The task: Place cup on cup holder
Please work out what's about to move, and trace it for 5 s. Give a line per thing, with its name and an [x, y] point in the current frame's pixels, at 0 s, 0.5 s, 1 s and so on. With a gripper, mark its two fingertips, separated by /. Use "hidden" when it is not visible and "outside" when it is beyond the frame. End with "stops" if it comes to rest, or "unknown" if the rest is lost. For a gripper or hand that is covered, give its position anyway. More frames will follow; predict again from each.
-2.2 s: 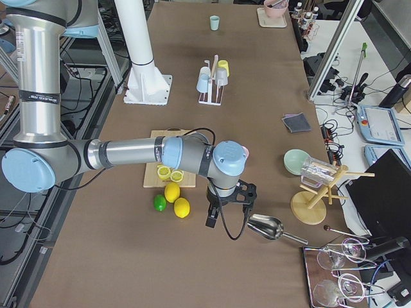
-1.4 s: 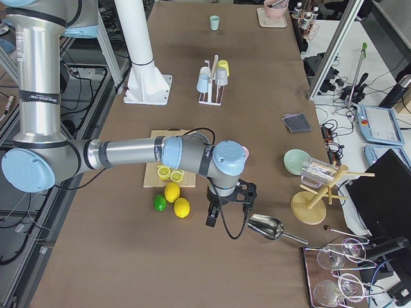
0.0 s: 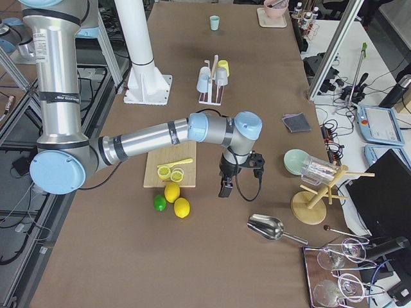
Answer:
right gripper: [223, 196]/[227, 184] [233, 185]/[232, 171] [243, 173]/[238, 158] [252, 162]/[242, 146] [253, 156]/[243, 142] [255, 151]/[244, 137] [256, 148]/[243, 135] [256, 149]/[242, 136] [255, 150]/[240, 138] [254, 150]/[238, 139] [252, 151]/[236, 141]
left gripper: outside outside outside outside outside outside outside [238, 11]/[234, 5] [234, 14]/[230, 9] [230, 19]/[225, 14] [225, 23]/[221, 18]

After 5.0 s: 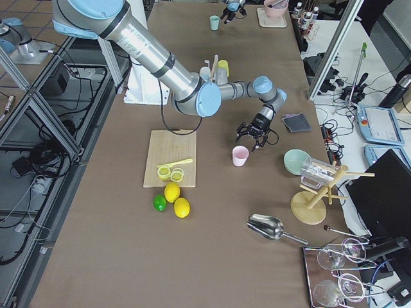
left gripper: [225, 23]/[221, 18] [224, 24]/[220, 18] [222, 24]/[218, 19] [221, 25]/[217, 19] [220, 26]/[216, 20] [219, 27]/[215, 21] stops

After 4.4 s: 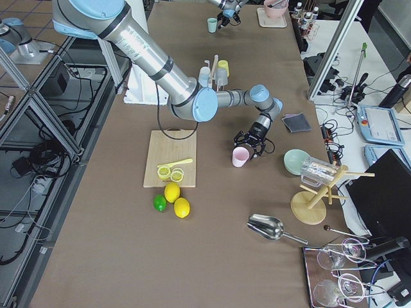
pink cup: [240, 157] [241, 155] [243, 152] [245, 146] [247, 136] [251, 131] [256, 126] [259, 121] hidden hidden hidden
mint green cup: [212, 25] [212, 26] [211, 26] [211, 27] [210, 27] [209, 26] [211, 23] [214, 18] [218, 7] hidden hidden
right gripper: [250, 159]/[234, 148] [251, 157]/[236, 147] [251, 154]/[238, 145] [253, 149]/[240, 140] [254, 139]/[242, 130] [259, 134]/[247, 125] [263, 129]/[251, 121] [267, 123]/[255, 116] [262, 108]/[252, 104] [254, 91]/[243, 90] [244, 81]/[232, 80]
left gripper: [219, 28]/[215, 22] [217, 29]/[214, 23] [216, 29]/[214, 23] [215, 30]/[213, 24] [213, 31]/[211, 25] [211, 31]/[210, 25] [213, 27]/[212, 21] [217, 22]/[215, 16] [221, 11]/[219, 5] outside outside

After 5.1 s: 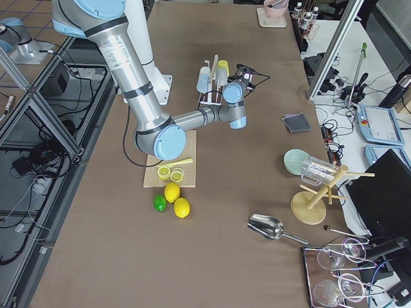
pink cup: hidden hidden [235, 67] [234, 65] [233, 65] [230, 67] [228, 69] [227, 71] [225, 73] [222, 79] [218, 85]
mint green cup: hidden hidden hidden hidden hidden hidden hidden hidden [211, 15] [210, 19] [208, 23]
right gripper: [242, 79]/[230, 78] [241, 75]/[229, 72] [240, 71]/[228, 67] [239, 69]/[227, 66] [239, 68]/[226, 66] [236, 71]/[224, 68] [234, 72]/[222, 70] [233, 74]/[220, 72] [232, 76]/[219, 73] [231, 80]/[215, 76] [231, 83]/[211, 79]
left gripper: outside outside outside outside outside outside outside outside [218, 13]/[207, 11] [216, 16]/[205, 14] [215, 20]/[203, 19]

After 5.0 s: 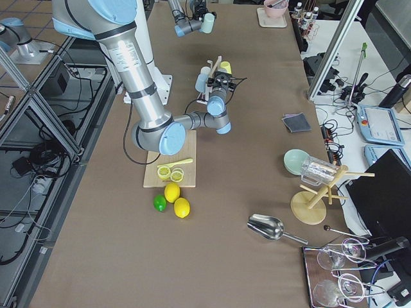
mint green cup: [208, 23] [208, 23] [209, 28] [210, 37] [212, 46] [211, 49] [211, 52] [211, 55] [210, 58] [209, 60] [208, 64]
right gripper: [231, 83]/[211, 79] [236, 83]/[215, 79] [245, 94]/[226, 89] [256, 112]/[242, 104] [268, 130]/[258, 120] [262, 144]/[257, 133] [253, 157]/[254, 146] [243, 174]/[247, 162] [230, 197]/[234, 183] [222, 213]/[225, 198] [219, 218]/[222, 202]
left gripper: [215, 20]/[203, 19] [215, 20]/[203, 19] [215, 25]/[204, 24] [216, 34]/[205, 34] [218, 43]/[206, 43] [217, 46]/[206, 46] [217, 49]/[205, 49] [217, 51]/[204, 51] [217, 53]/[204, 53] [220, 52]/[206, 53] [227, 47]/[212, 48]

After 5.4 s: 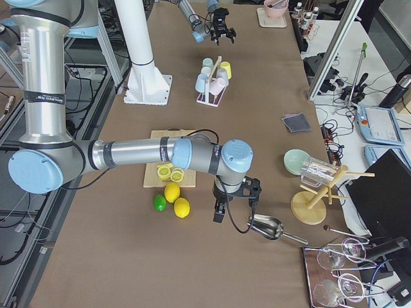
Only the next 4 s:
left gripper: [233, 43]/[218, 45] [252, 38]/[240, 43] outside outside outside outside outside outside outside

